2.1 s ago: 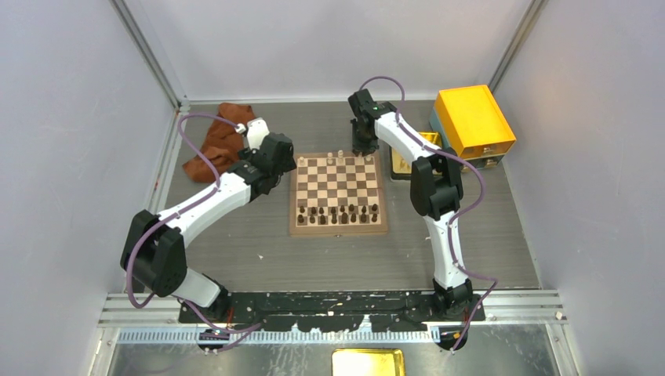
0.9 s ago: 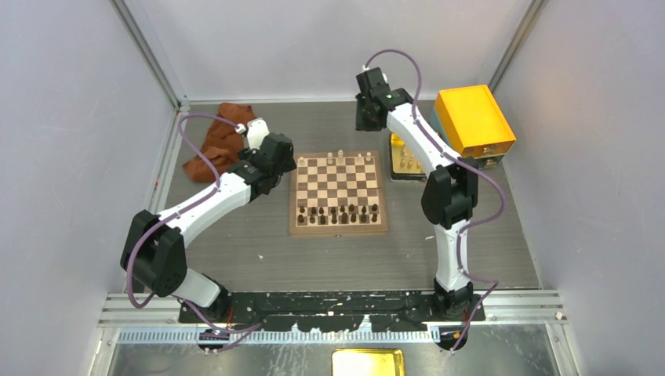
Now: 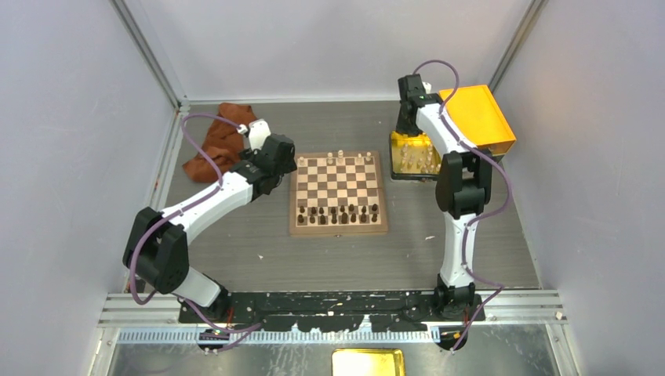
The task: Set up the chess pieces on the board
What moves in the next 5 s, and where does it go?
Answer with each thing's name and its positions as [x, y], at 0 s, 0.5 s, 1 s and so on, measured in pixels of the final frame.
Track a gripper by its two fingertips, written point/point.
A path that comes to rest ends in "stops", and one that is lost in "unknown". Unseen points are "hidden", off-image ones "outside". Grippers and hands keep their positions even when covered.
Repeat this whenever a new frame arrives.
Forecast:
robot's right gripper: [405, 134]/[409, 135] [406, 139]/[414, 140] [404, 143]/[411, 144] [405, 145]/[410, 146] [405, 146]/[407, 146] [405, 145]/[408, 146] [406, 145]/[409, 145] [407, 138]/[409, 138] [371, 130]/[373, 130] [327, 130]/[330, 129] [311, 149]/[314, 148]

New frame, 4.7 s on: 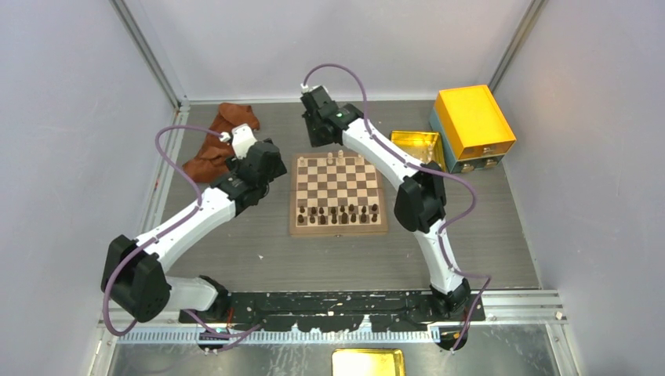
robot's right gripper: [316, 142]/[319, 141] [309, 149]/[312, 148] [311, 156]/[314, 155] stops

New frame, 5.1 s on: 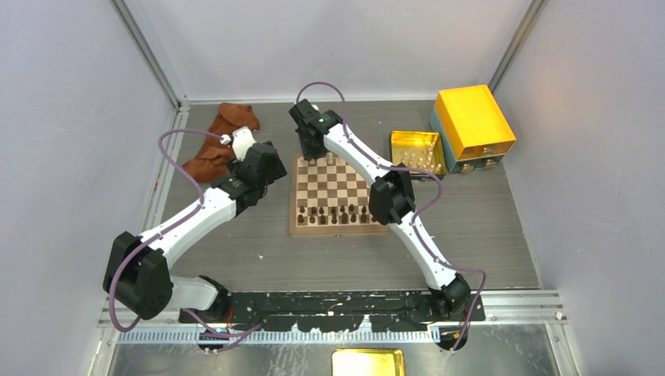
robot's left gripper: [253, 176]/[276, 164] [254, 176]/[277, 165] [254, 176]/[277, 165] [254, 176]/[277, 165] [255, 177]/[278, 166] [258, 177]/[282, 166] [265, 166]/[293, 155] [269, 160]/[294, 151] stops
robot's right gripper: [309, 160]/[313, 159] [309, 161]/[314, 159] [309, 162]/[315, 160] [309, 157]/[315, 155] [310, 152]/[316, 151] [343, 128]/[351, 127] [371, 121]/[400, 122] [402, 124]/[417, 128] [413, 135]/[422, 138] [414, 146]/[421, 148] [413, 150]/[419, 153]

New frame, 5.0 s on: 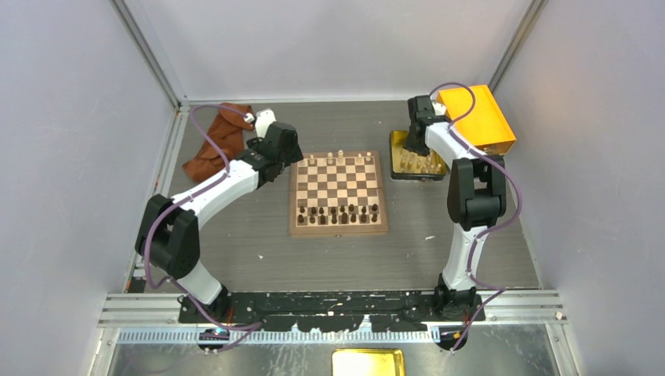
white chess bishop: [410, 161] [410, 161] [410, 161] [411, 161] [412, 159] [413, 158] [412, 154] [398, 139] [377, 136] [358, 142] [354, 146]
robot's right gripper: [412, 151]/[419, 153] [413, 154]/[418, 155] [412, 155]/[417, 156] [413, 155]/[416, 156] [413, 155]/[416, 156] [413, 154]/[416, 155] [416, 146]/[419, 147] [399, 129]/[403, 130] [374, 126]/[377, 126] [357, 137]/[361, 137] [351, 143]/[354, 143]

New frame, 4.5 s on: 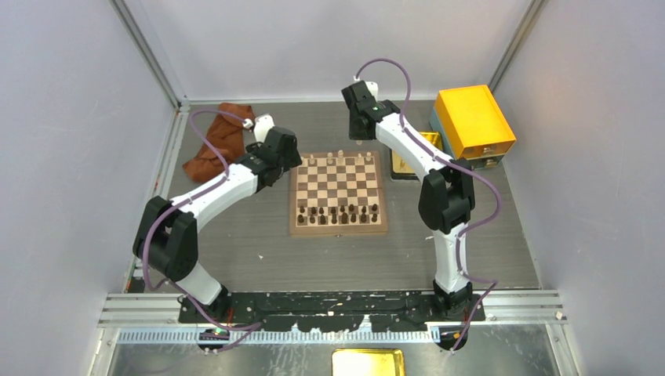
white chess bishop: [359, 141] [354, 146] [350, 151] [348, 155] stops
robot's right gripper: [358, 136]/[362, 136] [351, 142]/[355, 142] [349, 148]/[353, 148] [346, 151]/[350, 151] [346, 153]/[350, 153] stops

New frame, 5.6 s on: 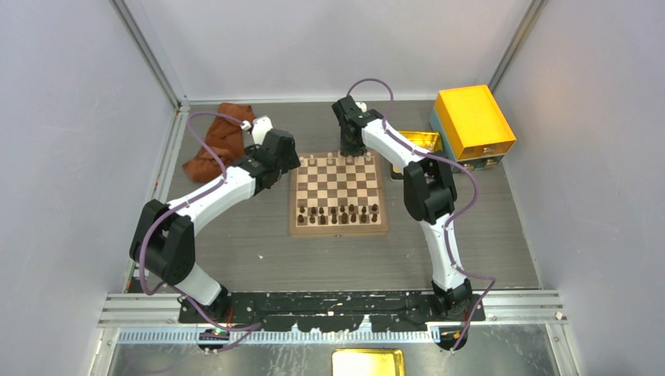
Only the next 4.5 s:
robot's right gripper: [347, 155]/[352, 155] [347, 155]/[353, 155] [347, 152]/[353, 152] [358, 132]/[368, 133] [400, 137]/[411, 141] [401, 147]/[411, 150] [402, 152]/[410, 155] stops

